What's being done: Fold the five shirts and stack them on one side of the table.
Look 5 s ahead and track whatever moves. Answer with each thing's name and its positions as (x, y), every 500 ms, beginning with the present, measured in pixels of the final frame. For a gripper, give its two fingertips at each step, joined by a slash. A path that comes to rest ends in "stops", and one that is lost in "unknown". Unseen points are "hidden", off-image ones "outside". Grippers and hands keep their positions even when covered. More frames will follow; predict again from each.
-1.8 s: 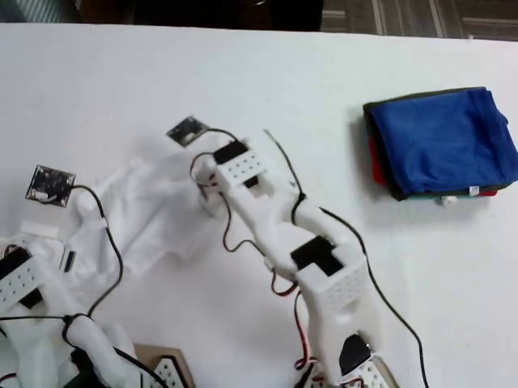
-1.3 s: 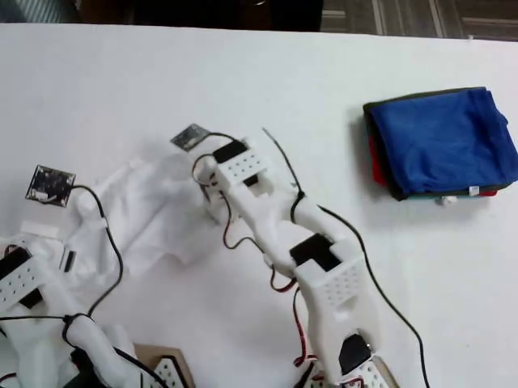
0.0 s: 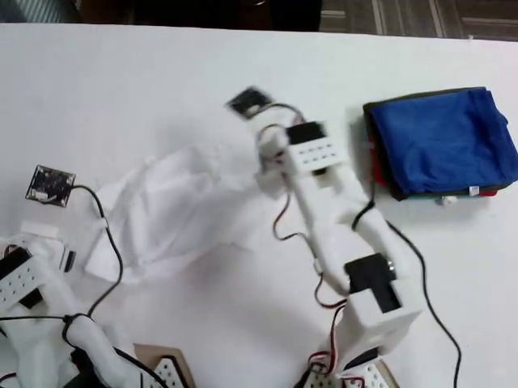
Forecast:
left gripper: (79, 264)/(70, 264) (79, 264)/(69, 264) (79, 264)/(69, 264) (79, 264)/(69, 264) (79, 264)/(69, 264) (79, 264)/(69, 264) (76, 266)/(66, 266) (79, 266)/(66, 266) (97, 264)/(72, 261) (118, 272)/(91, 265) (134, 279)/(107, 269)
right gripper: (270, 189)/(293, 177) (226, 200)/(248, 184) (238, 198)/(261, 183) (251, 196)/(274, 183) (264, 193)/(287, 182) (264, 193)/(287, 182) (268, 199)/(283, 192) (274, 186)/(284, 182) (280, 164)/(289, 160) (283, 163)/(292, 159) (286, 160)/(294, 156)

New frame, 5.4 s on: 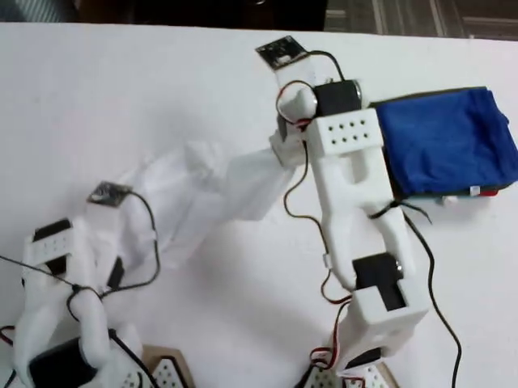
white shirt with black cartoon print: (184, 205) (185, 209) (187, 209) (179, 192) (169, 179) (159, 168) (145, 196) (132, 222) (130, 225) (141, 223) (195, 206)
left gripper: (124, 277)/(114, 274) (138, 293)/(113, 280) (142, 297)/(120, 283) (114, 248)/(103, 243) (75, 206)/(67, 204) (36, 170)/(28, 167) (41, 189)/(32, 187) (50, 214)/(41, 213) (59, 232)/(50, 230) (68, 229)/(59, 227) (115, 225)/(108, 221)
right gripper: (288, 154)/(297, 150) (288, 154)/(297, 150) (288, 153)/(297, 149) (284, 143)/(293, 139) (283, 118)/(293, 113) (283, 89)/(295, 82) (280, 110)/(295, 102) (258, 154)/(282, 140) (180, 206)/(199, 189) (193, 220)/(206, 209) (257, 174)/(267, 167)

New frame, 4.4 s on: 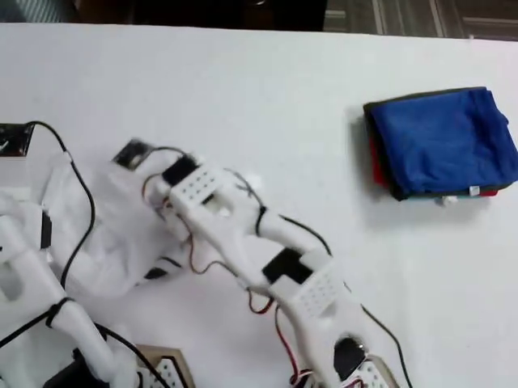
white shirt with black cartoon print: (130, 226) (184, 210) (223, 205) (233, 214) (235, 214) (235, 215) (235, 215) (236, 214) stops
left gripper: (58, 230)/(49, 228) (106, 226)/(98, 222) (138, 233)/(130, 228) (144, 246)/(135, 241) (144, 247)/(136, 242) (145, 248)/(137, 244) (145, 250)/(137, 245) (145, 250)/(137, 246) (144, 245)/(136, 240) stops
right gripper: (180, 230)/(193, 217) (244, 183)/(255, 176) (298, 188)/(307, 184) (321, 228)/(335, 221) (316, 208)/(338, 196) (293, 203)/(311, 194) (270, 198)/(283, 191) (256, 184)/(266, 179) (268, 158)/(283, 152) (264, 169)/(285, 160) (265, 173)/(281, 164)

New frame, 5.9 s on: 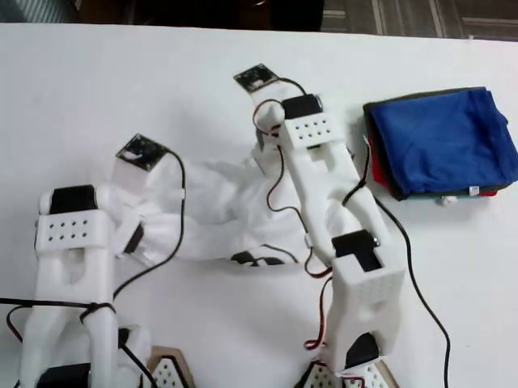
white shirt with black cartoon print: (236, 210) (234, 208) (224, 200) stops
left gripper: (143, 241)/(135, 236) (142, 236)/(134, 232) (137, 220)/(129, 216) (139, 226)/(131, 222) (139, 226)/(131, 222) (139, 226)/(131, 222) (139, 226)/(131, 222) (139, 226)/(131, 221) (138, 221)/(130, 217) stops
right gripper: (268, 168)/(281, 162) (269, 158)/(279, 153) (270, 148)/(282, 141) (270, 182)/(292, 170) (271, 180)/(293, 168) (271, 175)/(290, 165) (270, 169)/(285, 161) (270, 164)/(282, 158) (271, 166)/(282, 160) (273, 165)/(282, 159) (273, 153)/(282, 147)

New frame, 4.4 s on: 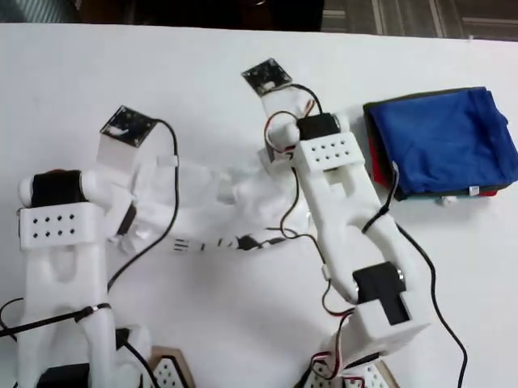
white shirt with black cartoon print: (221, 205) (223, 202) (224, 200) (222, 203) (221, 205) (224, 199) (230, 184) (236, 185) (242, 205) (246, 226) (250, 262)
left gripper: (137, 218)/(129, 214) (137, 218)/(129, 214) (137, 218)/(129, 214) (137, 218)/(129, 214) (137, 218)/(129, 214) (132, 205)/(123, 202) (116, 182)/(106, 180) (92, 180)/(77, 180) (73, 184)/(52, 187) (64, 192)/(39, 197) (48, 212)/(21, 221)
right gripper: (273, 167)/(282, 162) (273, 156)/(282, 150) (273, 144)/(282, 137) (277, 175)/(293, 165) (281, 190)/(297, 181) (304, 166)/(314, 161) (350, 127)/(361, 123) (400, 118)/(414, 116) (441, 138)/(456, 133) (452, 180)/(468, 177) (476, 259)/(495, 256)

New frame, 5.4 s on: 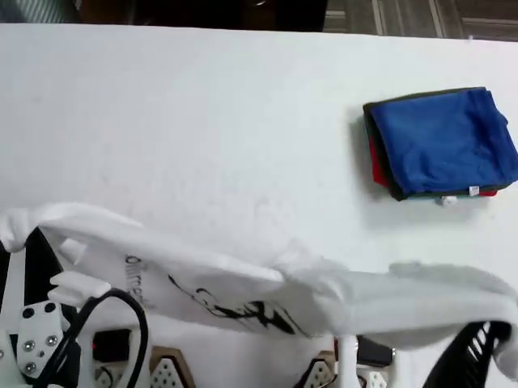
white shirt with black cartoon print: (253, 291) (257, 298) (262, 306) (257, 291) (239, 209) (227, 172) (233, 190) (247, 239) (246, 243) (226, 181) (222, 178)
left gripper: (36, 228)/(6, 241) (48, 238)/(18, 247) (60, 248)/(29, 253) (54, 242)/(21, 246) (69, 151)/(46, 156) (79, 113)/(63, 116) (68, 148)/(47, 151) (61, 207)/(35, 213) (68, 189)/(45, 194) (89, 102)/(75, 104) (117, 86)/(106, 86)
right gripper: (495, 323)/(516, 319) (495, 323)/(516, 320) (495, 323)/(516, 321) outside (422, 79)/(436, 75) (375, 41)/(387, 39) (405, 89)/(417, 86) (445, 186)/(459, 175) (433, 186)/(447, 174) (358, 55)/(369, 54) (331, 58)/(341, 55)

